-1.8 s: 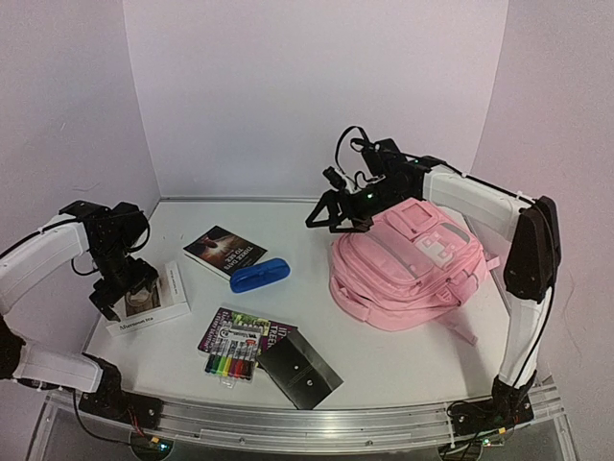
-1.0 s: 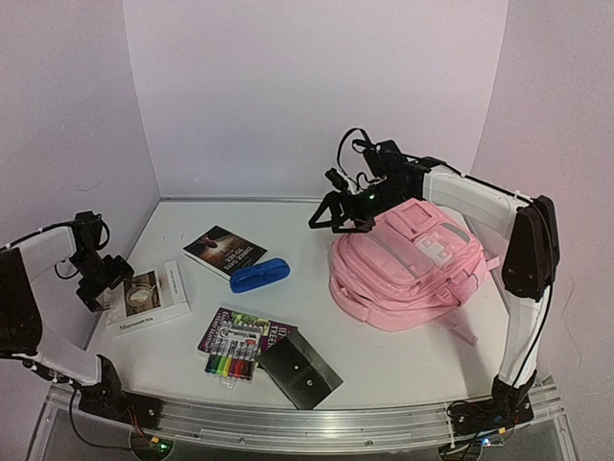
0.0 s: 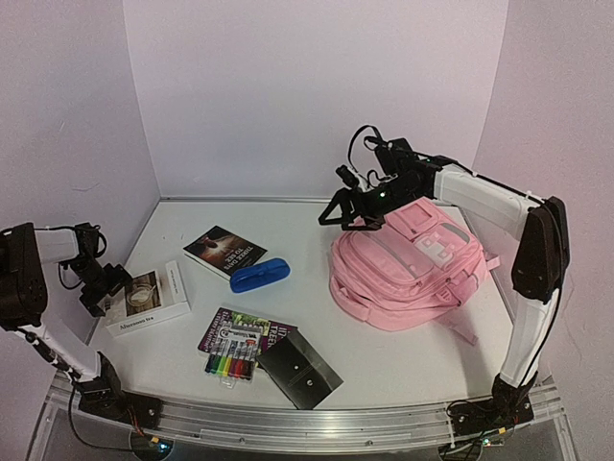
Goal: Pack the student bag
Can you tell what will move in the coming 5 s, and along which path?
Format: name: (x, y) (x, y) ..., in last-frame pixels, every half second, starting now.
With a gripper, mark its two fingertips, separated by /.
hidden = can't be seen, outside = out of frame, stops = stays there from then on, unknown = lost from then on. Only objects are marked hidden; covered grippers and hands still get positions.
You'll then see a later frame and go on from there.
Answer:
white Afternoon tea book: (146, 299) (167, 283) (189, 267) (211, 229) (237, 187) (278, 177) (313, 168) (319, 160) (318, 161) (300, 186) (281, 195)
dark Three Days to See book: (224, 253) (235, 247) (247, 241) (251, 239) stops
blue pencil case: (260, 275) (267, 272) (275, 269) stops
robot's left gripper: (105, 313)/(129, 290) (153, 288)/(167, 276) (163, 263)/(163, 263) (159, 223)/(159, 223) (202, 171)/(202, 171) (244, 161)/(244, 161) (261, 161)/(262, 158) (260, 186)/(265, 154) (276, 176)/(276, 159) (268, 202)/(269, 190) (233, 199)/(235, 186)
robot's right gripper: (321, 222)/(343, 228) (322, 219)/(343, 226) (320, 216)/(340, 223) (318, 215)/(337, 224) (321, 204)/(335, 218) (344, 180)/(349, 203) (347, 176)/(348, 187) (357, 163)/(357, 176) (356, 171)/(355, 184) (368, 187)/(381, 200) (348, 260)/(361, 252)

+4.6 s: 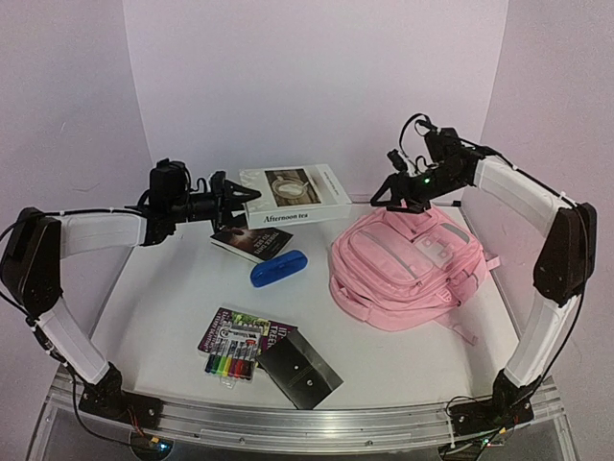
white Afternoon tea book: (294, 195) (277, 195) (260, 196) (252, 203) (256, 220) (288, 230) (328, 231) (356, 233) (372, 245) (378, 248) (382, 247)
pink backpack: (407, 264) (407, 265) (407, 266) (406, 265) (395, 262) (385, 259) (381, 258) (377, 255) (376, 254) (378, 256) (381, 259)
robot's left gripper: (257, 206)/(259, 194) (229, 204)/(232, 192) (222, 210)/(225, 198) (220, 213)/(223, 200) (217, 238)/(221, 225) (249, 246)/(252, 234) (318, 234)/(321, 224) (328, 250)/(333, 240) (340, 257)/(353, 243) (331, 246)/(345, 234) (344, 249)/(356, 237)
robot's right gripper: (371, 204)/(386, 209) (350, 263)/(362, 255) (346, 284)/(357, 275) (354, 283)/(354, 282) (346, 233)/(346, 233) (356, 201)/(357, 201) (356, 193)/(356, 193) (354, 185)/(354, 185) (359, 180)/(359, 181) (357, 184)/(358, 185) (358, 190)/(358, 190)

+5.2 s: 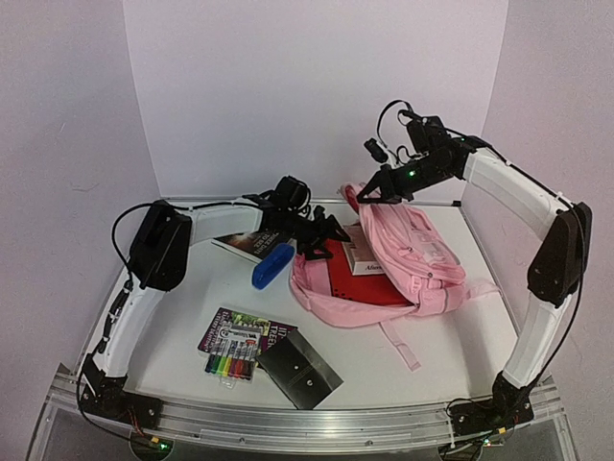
pack of colored markers: (233, 352) (233, 352) (233, 352) (233, 352) (233, 352) (233, 352) (233, 352) (233, 352) (220, 344) (205, 336) (203, 335)
black envelope folder: (299, 369) (299, 369) (299, 369) (299, 369) (299, 369) (299, 369) (297, 358) (293, 331) (296, 292) (299, 288) (299, 288)
pink backpack: (382, 260) (405, 268) stops
red perforated board: (373, 274) (399, 279) hidden hidden hidden hidden hidden hidden hidden hidden hidden
robot's left gripper: (331, 254)/(347, 239) (261, 216)/(284, 194) (237, 246)/(265, 227) (240, 275)/(274, 267) (229, 345)/(272, 351) (212, 346)/(256, 353) (216, 348)/(260, 350) (217, 350)/(260, 351) (211, 347)/(251, 350) (175, 306)/(211, 303) (206, 328)/(249, 326)
robot's right gripper: (360, 199)/(361, 199) (366, 229)/(378, 228) (352, 206)/(372, 205) (324, 272)/(340, 263) (319, 327)/(330, 314) (309, 344)/(322, 331) (306, 354)/(314, 347) (305, 310)/(305, 310) (303, 256)/(314, 252) (301, 277)/(319, 270) (289, 301)/(305, 293)

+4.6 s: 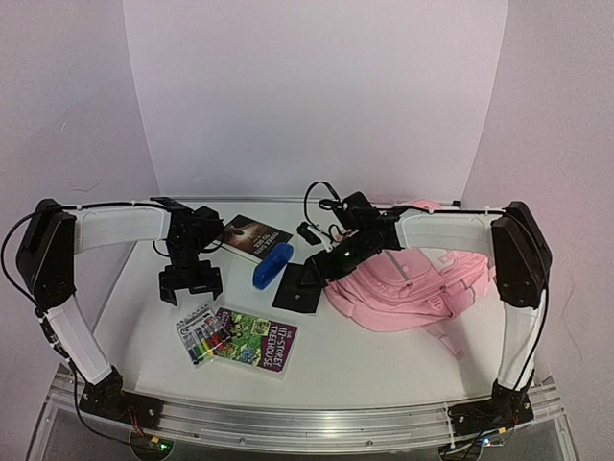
purple Treehouse book: (248, 341) (248, 341) (247, 341) (247, 341) (247, 341) (250, 339) (261, 331) (268, 314) (267, 300) (265, 285) (280, 259)
pack of colored markers: (203, 335) (203, 335) (184, 328) (172, 323) stops
robot's left gripper: (177, 303)/(214, 298) (208, 339)/(251, 338) (178, 342)/(219, 339) (187, 329)/(227, 315) (214, 371)/(253, 355) (219, 353)/(251, 334) (232, 329)/(248, 320) (254, 301)/(266, 295) (252, 305)/(257, 303) (240, 288)/(246, 285) (268, 225)/(273, 221)
robot's right gripper: (298, 286)/(315, 278) (289, 305)/(305, 297) (290, 305)/(305, 297) (286, 307)/(301, 299) (274, 327)/(289, 317) (279, 343)/(290, 335) (285, 347)/(295, 341) (285, 346)/(296, 341) (283, 346)/(295, 340) (273, 297)/(291, 295) (298, 237)/(308, 250)

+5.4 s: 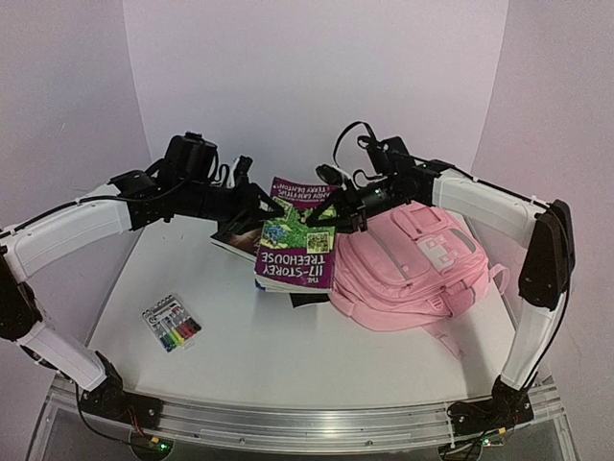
purple Treehouse book: (297, 235) (335, 129) (337, 121) (332, 129) (322, 142) (277, 179) (255, 189) (242, 194) (238, 196) (254, 232) (306, 239)
black envelope folder: (307, 281) (307, 281) (307, 281) (307, 281) (307, 281) (307, 281) (307, 281) (307, 281) (307, 281) (303, 279) (293, 280)
pink backpack: (405, 266) (405, 266) (405, 266) (405, 266) (405, 266) (405, 266) (405, 266) (405, 266) (405, 266) (402, 264) (392, 264)
robot's left gripper: (274, 217)/(281, 210) (251, 175)/(267, 142) (294, 164)/(303, 131) (306, 149)/(308, 125) (306, 149)/(306, 143) (251, 192)/(252, 184) (231, 203)/(233, 195) (223, 203)/(226, 195) (219, 203)/(222, 195) (228, 238)/(232, 231) (275, 248)/(279, 242)
robot's right gripper: (309, 225)/(311, 229) (350, 122)/(351, 129) (351, 112)/(351, 119) (348, 124)/(347, 132) (344, 133)/(343, 140) (336, 189)/(354, 199) (327, 271)/(344, 259) (332, 276)/(340, 271) (338, 272)/(338, 272) (349, 233)/(349, 233) (350, 207)/(350, 207)

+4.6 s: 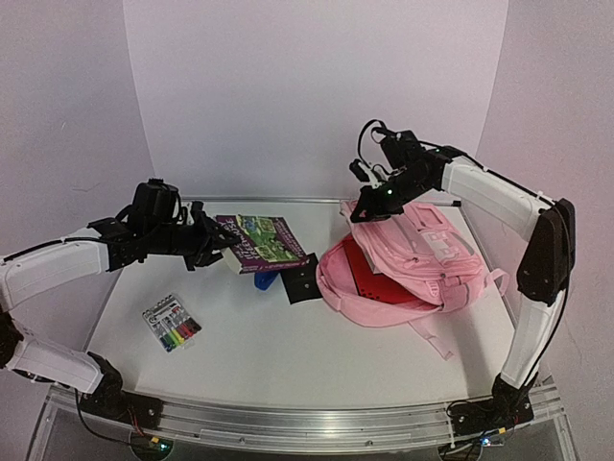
white Afternoon tea book: (402, 246) (391, 249) (386, 250) (384, 250) hidden hidden hidden hidden hidden hidden hidden
blue pencil case: (272, 266) (263, 267) (259, 267) (256, 268) stops
purple Treehouse book: (260, 244) (323, 237) (357, 240) (375, 247) (380, 251) (388, 253) (397, 259) hidden hidden hidden hidden
black envelope folder: (302, 279) (290, 280) (285, 280) stops
pink backpack: (401, 263) (389, 265) (384, 263) (382, 263) (380, 263) (380, 264) (381, 268) (404, 278) (420, 284) (426, 287) (427, 289)
red perforated board: (389, 273) (381, 275) (377, 276) (375, 276) (372, 277) (372, 277) (372, 278) (395, 296) (413, 307) (419, 309) hidden
robot's left gripper: (235, 246)/(239, 239) (295, 240)/(299, 234) (337, 239)/(340, 233) (356, 248)/(361, 241) (339, 254)/(346, 248) (362, 252)/(366, 249) (327, 266)/(342, 256) (293, 234)/(310, 224) (300, 240)/(319, 238) (333, 251)/(343, 259) (350, 281)/(355, 287)
robot's right gripper: (352, 220)/(352, 220) (350, 205)/(350, 205) (349, 196)/(349, 196) (348, 193)/(348, 193) (346, 192)/(346, 192) (346, 192)/(346, 192) (350, 211)/(350, 211) (371, 261)/(371, 261) (419, 308)/(419, 308) (437, 310)/(437, 308) (439, 279)/(446, 261)

